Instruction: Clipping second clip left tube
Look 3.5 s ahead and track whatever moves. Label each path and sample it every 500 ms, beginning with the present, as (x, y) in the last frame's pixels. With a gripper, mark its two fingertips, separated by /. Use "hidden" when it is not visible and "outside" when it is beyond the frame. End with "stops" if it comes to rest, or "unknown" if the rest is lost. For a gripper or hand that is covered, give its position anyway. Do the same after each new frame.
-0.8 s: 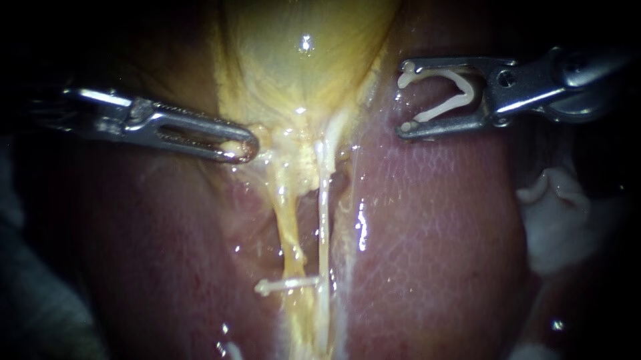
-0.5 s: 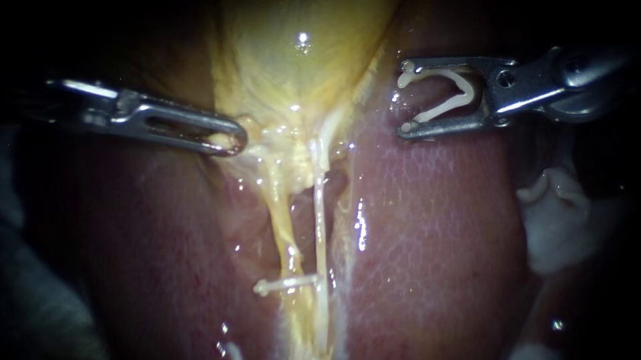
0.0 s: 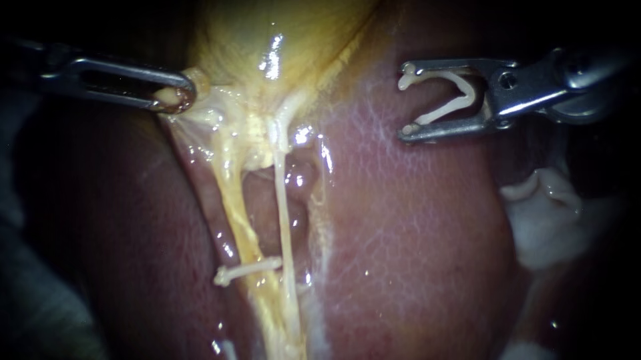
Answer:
white surgical clip: (438, 101) (386, 170) (314, 244) (295, 253) (282, 251) (266, 253) (251, 262) (243, 268)
right gripper: (403, 68)/(401, 136) (350, 137)/(349, 207) (282, 215)/(279, 277) (264, 228)/(262, 285) (254, 228)/(248, 281) (240, 231)/(232, 281) (220, 244)/(217, 293) (209, 251)/(206, 298)

